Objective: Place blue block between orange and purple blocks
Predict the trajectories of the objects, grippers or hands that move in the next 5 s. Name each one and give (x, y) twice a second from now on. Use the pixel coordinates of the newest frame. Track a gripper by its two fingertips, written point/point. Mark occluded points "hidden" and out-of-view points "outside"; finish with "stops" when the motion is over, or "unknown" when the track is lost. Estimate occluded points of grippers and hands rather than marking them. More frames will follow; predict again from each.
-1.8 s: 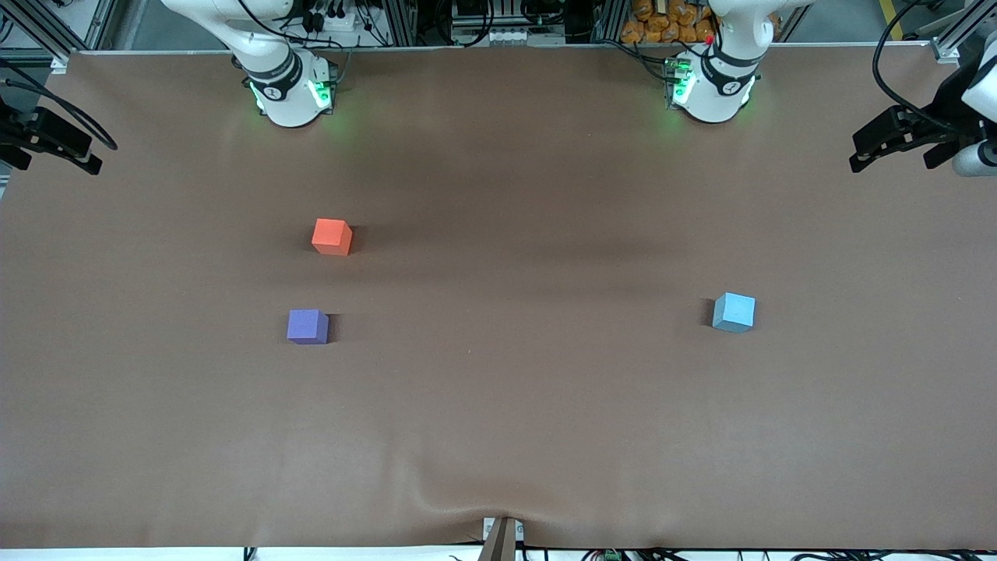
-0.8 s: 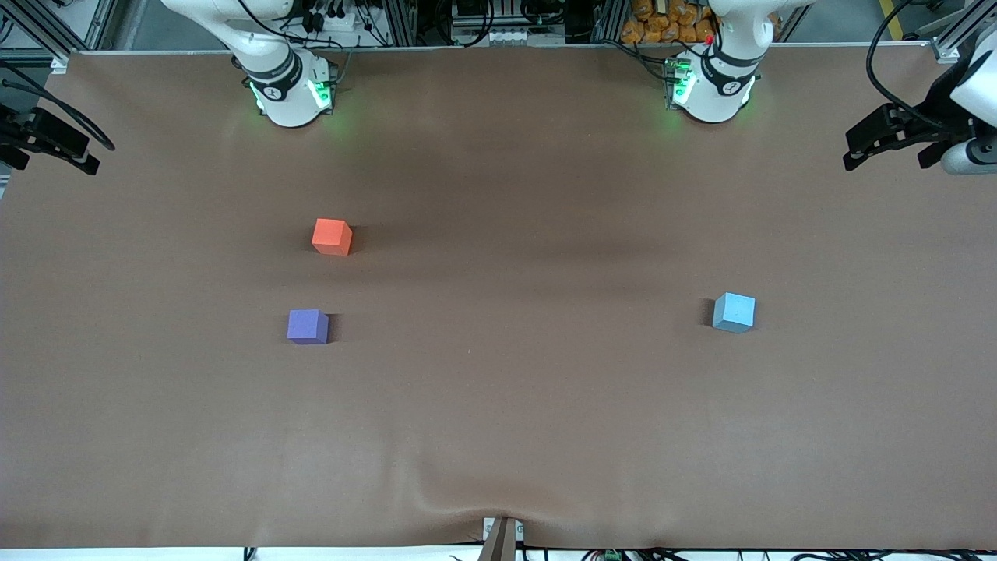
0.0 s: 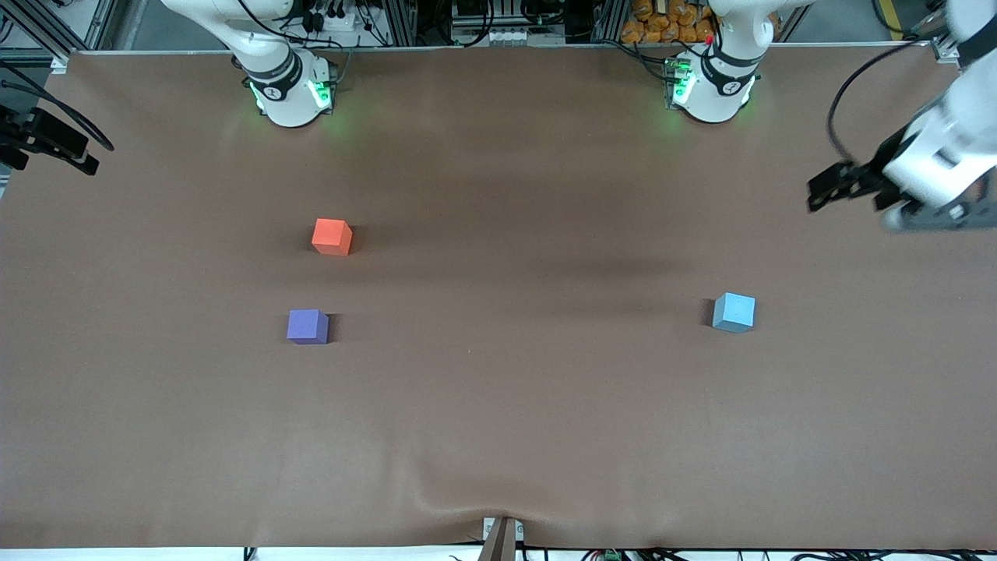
light blue block: (734, 313) (734, 313) (734, 313) (734, 313) (734, 313) (720, 314) (697, 315) (679, 316) hidden hidden hidden
robot's left gripper: (814, 205)/(876, 203) (754, 259)/(806, 260) (735, 288)/(782, 291) (721, 301)/(764, 304) (718, 304)/(761, 310) (715, 310)/(756, 316) (718, 313)/(742, 317) (636, 308)/(660, 312) (504, 284)/(529, 283) (447, 279)/(470, 275) (444, 291)/(484, 282)
robot's right gripper: (28, 165)/(94, 169) (28, 165)/(93, 170) (28, 165)/(93, 170) (28, 165)/(93, 170) (28, 165)/(93, 170) (28, 165)/(93, 170) (28, 165)/(93, 170) (27, 165)/(93, 170) (27, 165)/(92, 170) (35, 174)/(99, 179) (70, 203)/(130, 207)

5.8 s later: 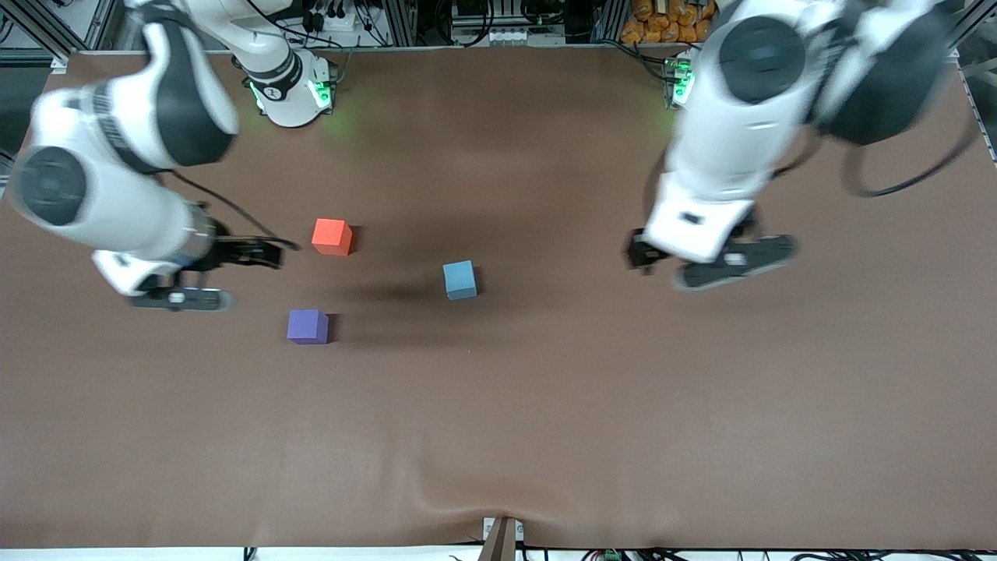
light blue block: (460, 280) (460, 280) (460, 280) (460, 280) (460, 280) (460, 280) (410, 279) (344, 276) (306, 275) (313, 277) (319, 279)
robot's left gripper: (648, 268)/(708, 250) (823, 252)/(892, 242) (850, 221)/(917, 207) (878, 207)/(942, 190) (851, 197)/(916, 184) (847, 192)/(912, 179) (840, 192)/(905, 179) stops
robot's right gripper: (227, 261)/(279, 263) (342, 281)/(388, 282) (414, 291)/(456, 288) (432, 286)/(473, 280) (438, 281)/(478, 275) (445, 280)/(475, 275) (386, 287)/(413, 288) (293, 269)/(318, 272) (292, 266)/(315, 269) (300, 271)/(322, 274) (306, 274)/(328, 277)

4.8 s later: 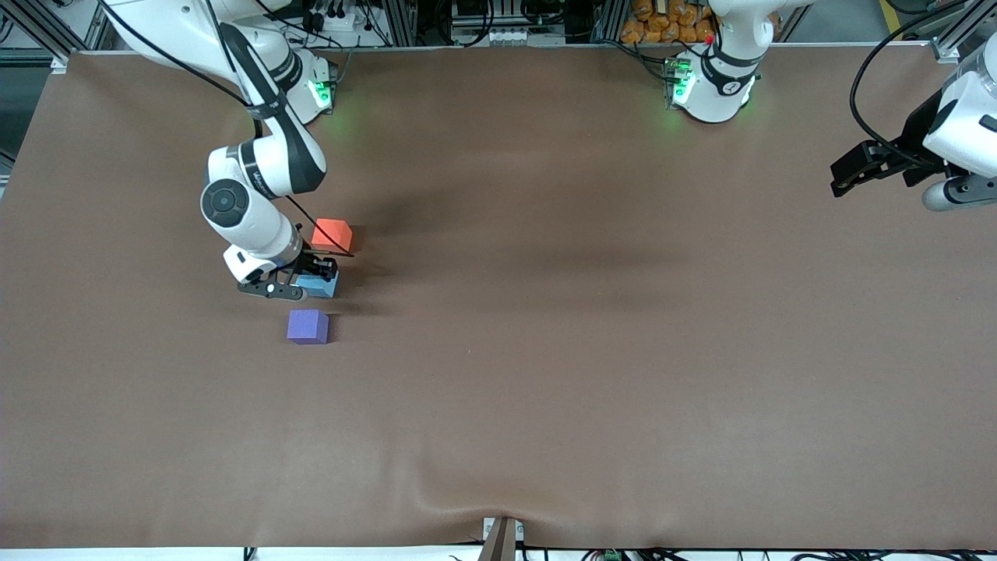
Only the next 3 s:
robot's left gripper: (837, 191)/(903, 181) (839, 188)/(905, 178) (834, 187)/(901, 178) (823, 179)/(890, 172) (821, 178)/(889, 171) (822, 179)/(889, 171) (835, 180)/(902, 171)
robot's right gripper: (305, 274)/(327, 277) (308, 276)/(329, 278) (306, 275)/(333, 279) (270, 269)/(313, 277) (177, 274)/(231, 283) (99, 257)/(159, 265) (26, 211)/(92, 218)

